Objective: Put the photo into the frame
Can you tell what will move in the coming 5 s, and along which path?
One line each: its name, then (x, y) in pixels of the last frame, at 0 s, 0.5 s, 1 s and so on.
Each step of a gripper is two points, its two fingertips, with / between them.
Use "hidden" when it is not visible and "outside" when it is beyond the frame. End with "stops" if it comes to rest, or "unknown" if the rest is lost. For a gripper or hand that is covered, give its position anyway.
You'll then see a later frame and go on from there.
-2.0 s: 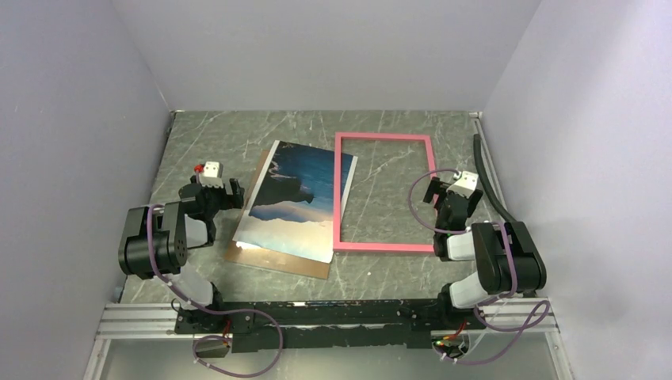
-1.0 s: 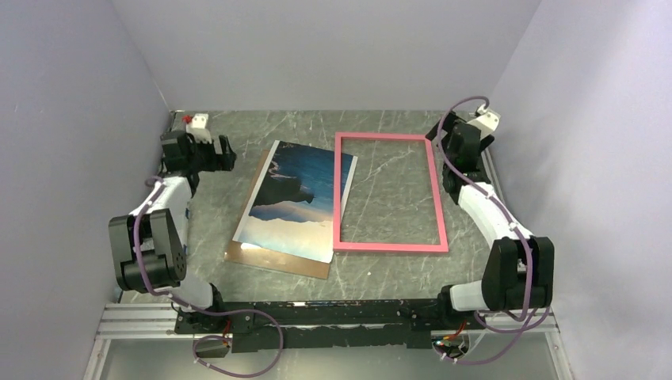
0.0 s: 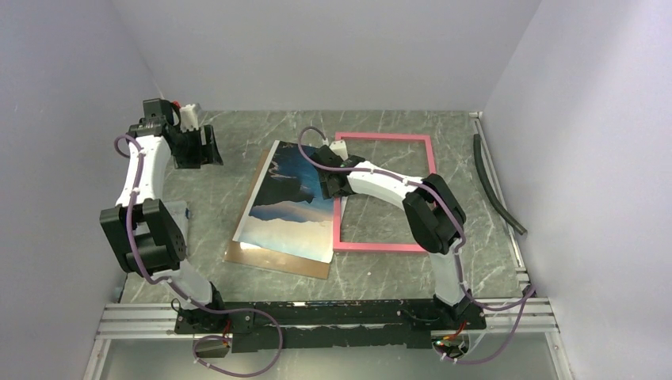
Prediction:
pink wooden picture frame: (387, 191) (385, 189) (373, 180) (356, 163) (347, 163) (351, 165) (361, 163) (373, 161) (393, 160) (398, 165) (387, 173)
robot's left gripper: (200, 166)/(222, 163) (203, 178)/(224, 174) (203, 177)/(223, 175) (215, 175)/(236, 173) (259, 158)/(277, 161) (302, 153)/(319, 160) (329, 146)/(346, 155) (347, 144)/(365, 156) (346, 144)/(366, 156) (307, 169)/(326, 179) (309, 175)/(326, 187)
robot's right gripper: (334, 193)/(354, 189) (334, 193)/(344, 191) (321, 190)/(327, 189) (308, 156)/(314, 157) (311, 138)/(317, 141) (329, 134)/(333, 138) (339, 124)/(352, 137) (360, 117)/(380, 125) (395, 125)/(407, 129) (425, 149)/(434, 150) (429, 171)/(437, 172)

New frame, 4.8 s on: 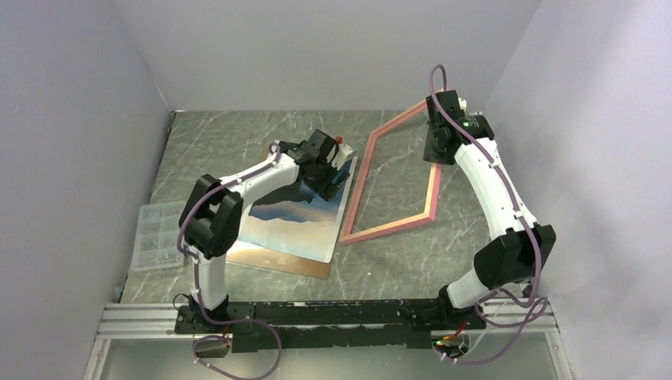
pink wooden picture frame: (394, 171) (379, 175) (375, 180) (373, 187) (374, 195) (374, 196) (374, 196) (376, 197) (382, 199) stops
seascape photo: (296, 199) (277, 199) (270, 198) stops
brown backing board: (288, 214) (275, 212) (268, 211) (263, 210) stops
clear plastic sheet: (288, 210) (275, 209) (268, 208) (263, 207) stops
robot's left gripper: (315, 184)/(332, 197) (293, 165)/(312, 176) (291, 180)/(308, 191) (297, 189)/(309, 200) (302, 186)/(314, 199) (301, 184)/(313, 198) (240, 144)/(265, 154) (203, 173)/(230, 179) (195, 187)/(221, 193) (187, 180)/(212, 184) (185, 187)/(206, 192)
robot's right gripper: (432, 160)/(440, 162) (422, 174)/(429, 174) (422, 183)/(429, 184) (425, 200)/(432, 200) (422, 208)/(433, 209) (418, 211)/(439, 213) (345, 167)/(370, 169) (322, 185)/(337, 185) (332, 198)/(343, 197) (324, 199)/(347, 196) (296, 196)/(323, 197)

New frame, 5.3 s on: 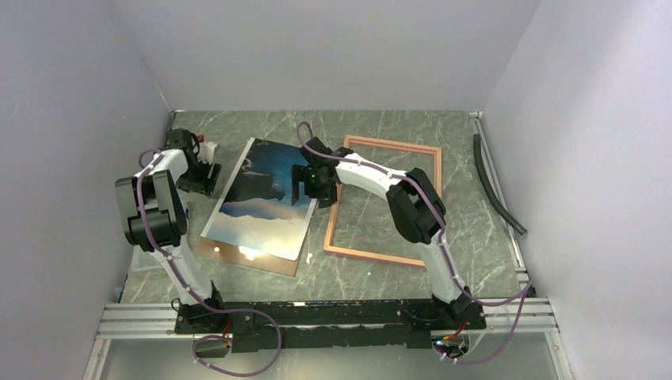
seascape photo: (267, 197) (265, 194) (267, 187) (268, 186) (273, 186) (270, 184) (265, 180) stops
brown backing board: (262, 210) (262, 207) (267, 200) stops
clear plastic sheet: (262, 207) (262, 204) (265, 197) (266, 196) (270, 196) (267, 195) (263, 193) (263, 192) (262, 191) (269, 189) (287, 187)
robot's left gripper: (190, 191)/(211, 197) (201, 181)/(221, 186) (206, 171)/(225, 176) (199, 188)/(219, 191) (210, 182)/(228, 186) (207, 180)/(225, 185) (206, 180)/(224, 184) (206, 180)/(224, 184) (199, 181)/(217, 184) (200, 180)/(218, 184) (203, 178)/(221, 184)
robot's right gripper: (293, 204)/(319, 207) (290, 193)/(314, 202) (299, 177)/(321, 188) (299, 186)/(323, 193) (298, 186)/(323, 191) (294, 180)/(317, 189) (280, 167)/(299, 177) (270, 173)/(285, 183) (282, 175)/(293, 186) (301, 181)/(304, 184) (323, 178)/(323, 178)

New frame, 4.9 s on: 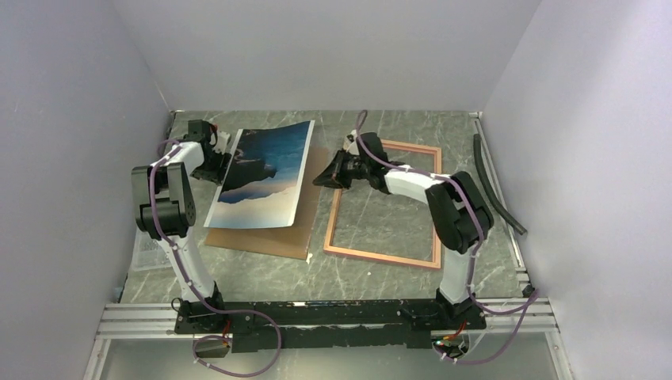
seascape photo: (262, 176) (271, 174) (277, 176) (277, 176) (277, 176) (277, 176) (277, 176) (277, 176) (267, 176) (257, 176) (256, 176)
brown backing board: (268, 198) (268, 198) (275, 199) (275, 199) (275, 199) (275, 199) (275, 199) (275, 199) (265, 199) (255, 199) (254, 199)
clear plastic sheet: (281, 188) (329, 178) (367, 163) (386, 156) (395, 157) (397, 160) (393, 161) (393, 161) (386, 161) (379, 159) (357, 153)
robot's left gripper: (201, 179)/(220, 184) (209, 174)/(226, 182) (212, 173)/(236, 184) (256, 156)/(278, 170) (316, 180)/(333, 194) (328, 182)/(343, 192) (334, 177)/(354, 187) (333, 185)/(351, 194) (320, 183)/(338, 193) (307, 185)/(329, 195) (273, 137)/(296, 140)
robot's right gripper: (315, 181)/(315, 182) (366, 169)/(366, 169) (399, 154)/(400, 154) (421, 145)/(421, 145) (433, 149)/(434, 149) (431, 153)/(431, 153) (427, 154)/(427, 154) (427, 154)/(427, 154) (422, 154)/(422, 154) (418, 150)/(418, 151) (393, 142)/(393, 142)

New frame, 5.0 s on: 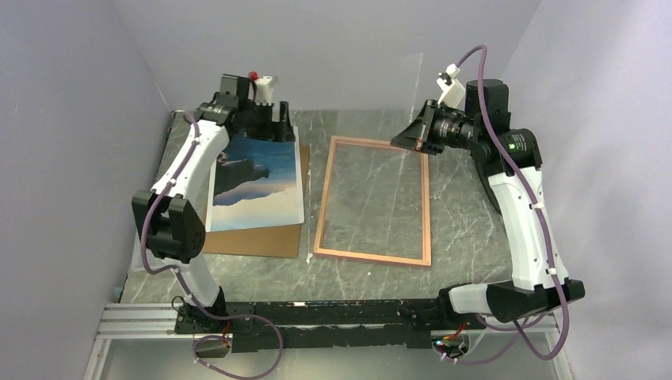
clear plastic sheet: (357, 153) (348, 171) (351, 190) (356, 201) (355, 206) (354, 210) (353, 211) (354, 206) (357, 195) (364, 189) (367, 190)
robot's left gripper: (272, 137)/(295, 139) (258, 168)/(282, 168) (277, 184)/(298, 189) (293, 200)/(309, 208) (298, 204)/(313, 212) (298, 204)/(312, 212) (298, 204)/(312, 212) (298, 204)/(312, 212) (297, 196)/(316, 205) (295, 188)/(314, 197) (296, 190)/(314, 199)
robot's right gripper: (392, 141)/(392, 142) (372, 178)/(372, 178) (389, 190)/(390, 190) (392, 199)/(396, 201) (391, 209)/(401, 216) (389, 212)/(396, 221) (386, 218)/(392, 226) (384, 207)/(387, 211) (396, 188)/(396, 188) (406, 186)/(406, 186) (409, 186)/(410, 187)

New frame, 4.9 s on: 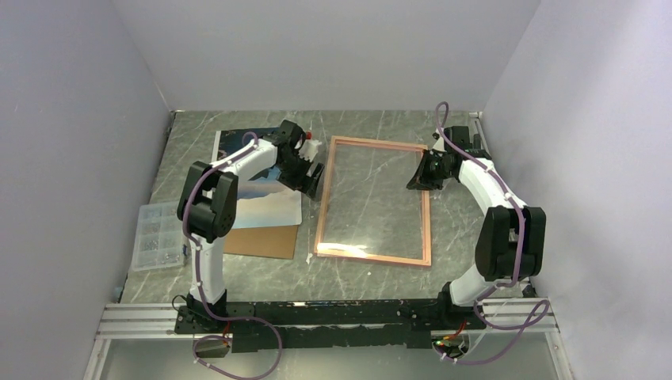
pink wooden picture frame: (375, 199) (375, 199) (375, 199) (375, 200) (372, 201) (370, 204) (366, 204) (363, 203) stops
clear plastic sheet: (366, 190) (369, 190) (370, 189) (369, 190) (368, 195) (365, 198) (359, 192) (354, 187) (351, 183) stops
robot's left gripper: (296, 190)/(315, 198) (295, 192)/(313, 200) (296, 193)/(314, 202) (297, 194)/(314, 203) (298, 194)/(315, 203) (299, 194)/(314, 202) (296, 193)/(310, 200) (295, 193)/(303, 197) stops
robot's right gripper: (409, 186)/(409, 187) (413, 186)/(413, 187) (413, 184)/(413, 184) (412, 187)/(412, 187) (410, 192)/(411, 192) (409, 197)/(410, 197) (403, 187)/(403, 188) (397, 177)/(397, 177) (391, 172)/(391, 172) (389, 165)/(389, 166) (382, 164)/(382, 164)

